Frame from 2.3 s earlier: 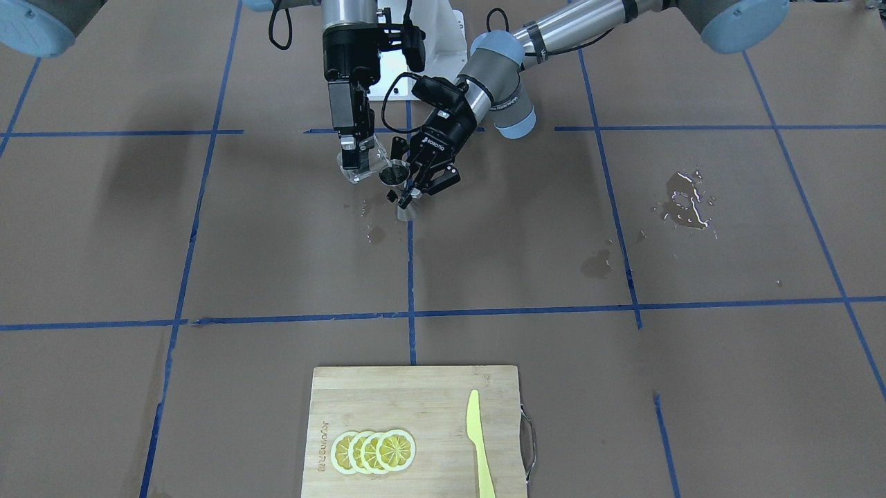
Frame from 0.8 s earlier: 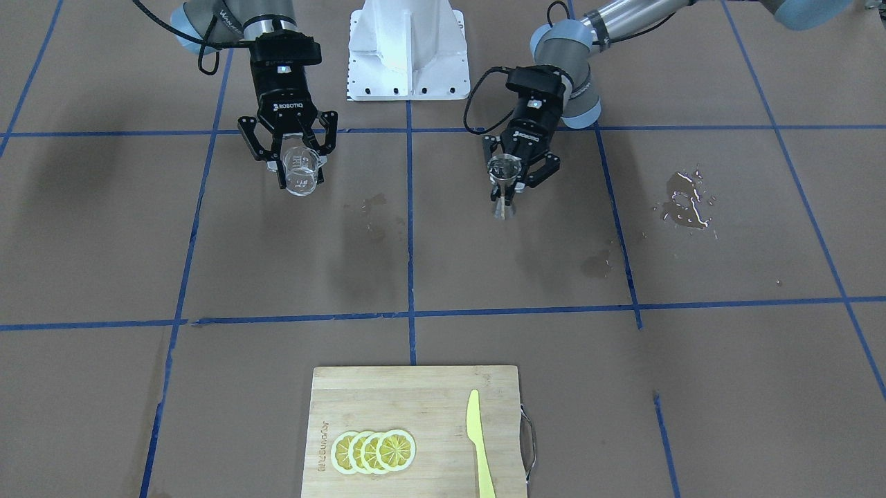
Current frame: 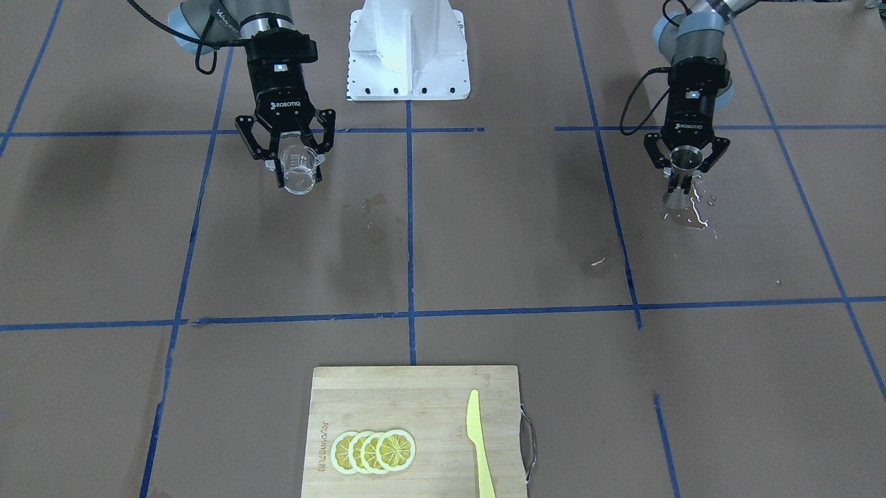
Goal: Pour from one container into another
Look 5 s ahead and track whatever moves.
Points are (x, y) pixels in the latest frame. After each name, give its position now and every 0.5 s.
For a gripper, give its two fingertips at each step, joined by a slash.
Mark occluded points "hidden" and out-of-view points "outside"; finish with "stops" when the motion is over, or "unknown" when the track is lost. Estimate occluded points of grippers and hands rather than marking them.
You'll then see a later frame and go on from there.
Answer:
steel jigger: (681, 177) (707, 178) (724, 178) (719, 177) (714, 176) (708, 174) (702, 172) stops
robot's left gripper: (685, 193)/(672, 192) (716, 192)/(704, 191) (729, 193)/(717, 191) (725, 191)/(714, 189) (718, 189)/(708, 188) (710, 188)/(700, 186) (703, 186)/(693, 184) stops

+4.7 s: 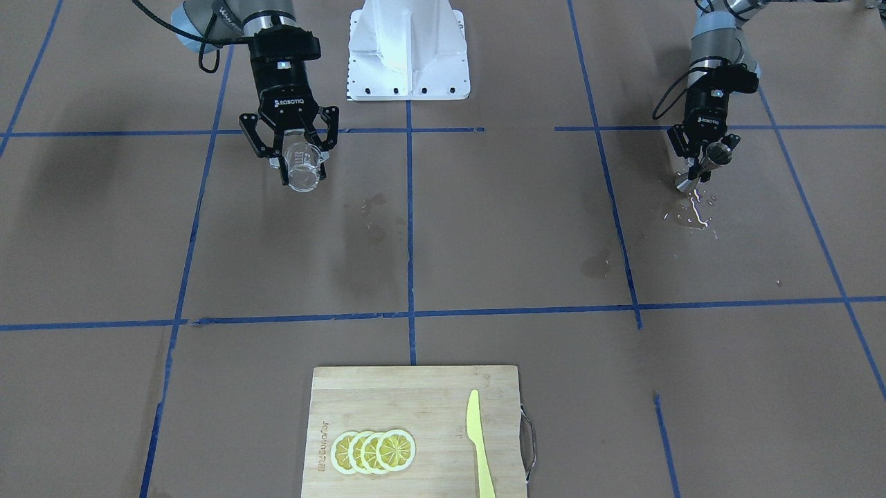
robot's left gripper: (704, 182)/(694, 180) (701, 182)/(691, 180) (697, 181)/(687, 179) (695, 180)/(685, 178) (695, 180)/(685, 179) (700, 180)/(679, 176) (711, 177)/(668, 169) (703, 176)/(661, 165) (712, 164)/(671, 149) (737, 149)/(696, 130) (777, 144)/(736, 125)

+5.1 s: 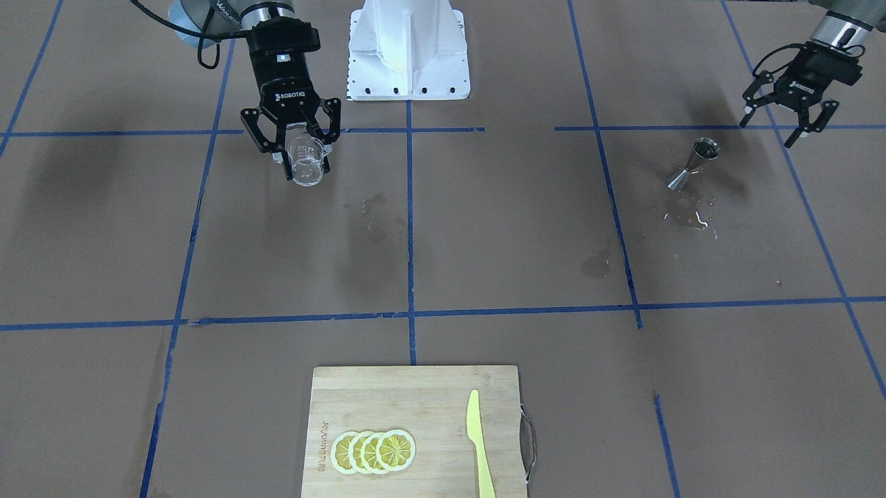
clear glass cup: (306, 160) (274, 168) (241, 176) (210, 187) (179, 199) (162, 211) (151, 222) (167, 218) (176, 215) (173, 216) (169, 217)
robot's left gripper: (785, 148)/(743, 129) (845, 218)/(792, 201) outside/(841, 235) (881, 235)/(827, 215) outside/(863, 186) outside outside stops
robot's right gripper: (326, 178)/(293, 184) (306, 185)/(273, 191) (265, 195)/(234, 200) (223, 212)/(193, 216) (196, 219)/(166, 221) (182, 232)/(155, 235) (172, 240)/(144, 242) (194, 234)/(167, 237) (201, 230)/(174, 233) (196, 230)/(168, 233) (204, 224)/(159, 229)

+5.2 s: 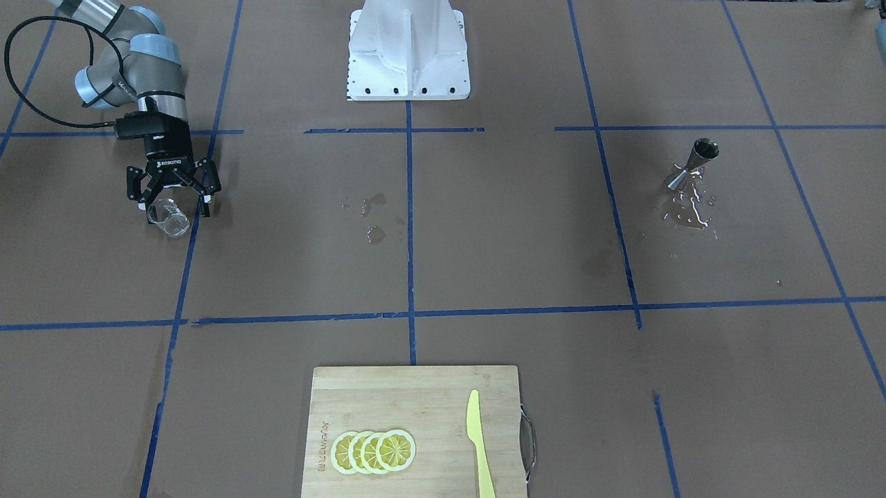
robot's right gripper: (207, 222)/(158, 228) (202, 200)/(155, 209) (166, 157)/(119, 171) (74, 179)/(23, 194) outside outside outside outside stops

